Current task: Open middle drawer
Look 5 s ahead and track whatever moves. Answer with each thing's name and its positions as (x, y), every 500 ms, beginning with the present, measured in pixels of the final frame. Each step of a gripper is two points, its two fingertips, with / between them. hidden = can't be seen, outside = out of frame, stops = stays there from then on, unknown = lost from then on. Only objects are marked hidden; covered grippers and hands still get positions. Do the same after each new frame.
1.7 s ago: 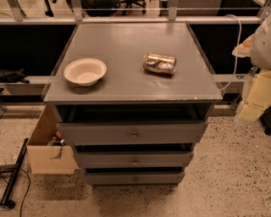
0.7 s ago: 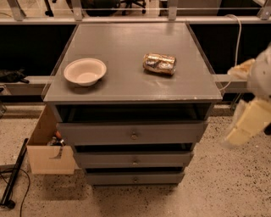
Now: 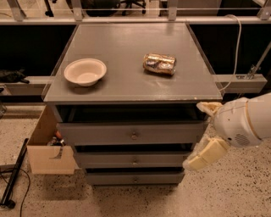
gripper with yellow fingers: (198, 105)/(185, 166) (193, 113)/(178, 169) (188, 121)/(170, 172) (181, 127)/(164, 169) (180, 128)/(163, 172) (185, 135)/(166, 176) (190, 141)/(170, 181) (186, 146)/(175, 193) (187, 151)/(182, 201) (178, 153)/(174, 202) (170, 156)/(166, 203)

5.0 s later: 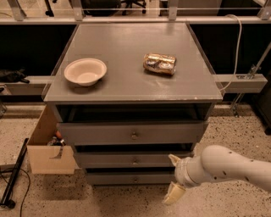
gripper with yellow fingers: (170, 156)/(166, 203) (168, 154)/(163, 199) (166, 153)/(161, 195) (165, 149)/(161, 189) (163, 145)/(160, 183) (163, 147)/(160, 186) (162, 147)/(157, 186) (160, 146)/(153, 186) (159, 146)/(152, 180) (159, 147)/(152, 173) (158, 147)/(152, 166)

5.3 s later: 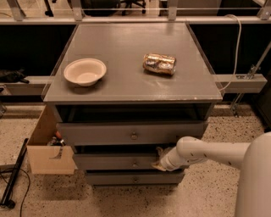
gray drawer with metal knob: (134, 157) (133, 159) (133, 161) (133, 161) (133, 163) (133, 164) stops
gripper with yellow fingers: (158, 148)/(152, 165) (155, 152)/(152, 166) (154, 155)/(152, 168) (154, 156)/(151, 170) (152, 158)/(149, 177) (153, 162)/(151, 177) (154, 166)/(152, 178) (154, 175)/(153, 182) (154, 194)/(154, 197) (154, 191)/(153, 200) (154, 189)/(153, 203)

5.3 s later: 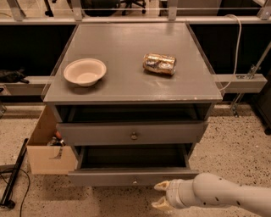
gripper with yellow fingers: (155, 187)/(152, 205) (154, 192)/(154, 199) (156, 182)/(153, 198) (159, 168)/(154, 198) (163, 161)/(157, 198) (164, 156)/(157, 199) (162, 154)/(156, 196) (159, 157)/(154, 188) (155, 166)/(153, 177) (158, 158)/(154, 188) (160, 153)/(154, 193)

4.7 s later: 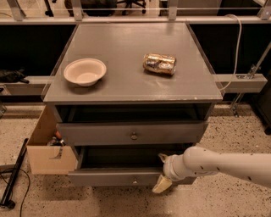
gripper with yellow fingers: (159, 155)/(154, 191) (160, 152)/(154, 194) (160, 154)/(153, 195) (159, 158)/(153, 195) (158, 161)/(152, 195) (162, 179)/(159, 198) (166, 197)/(166, 202) (169, 191)/(169, 208) (166, 165)/(163, 215) (160, 161)/(157, 208) (158, 163)/(153, 208)

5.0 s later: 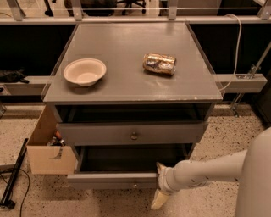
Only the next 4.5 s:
gripper with yellow fingers: (158, 163)/(153, 208) (162, 160)/(155, 202) (163, 157)/(155, 196) (161, 162)/(155, 190) (160, 168)/(156, 184) (160, 171)/(157, 186) (160, 175)/(158, 190) (160, 175)/(158, 190) (160, 174)/(158, 189) (163, 170)/(158, 189)

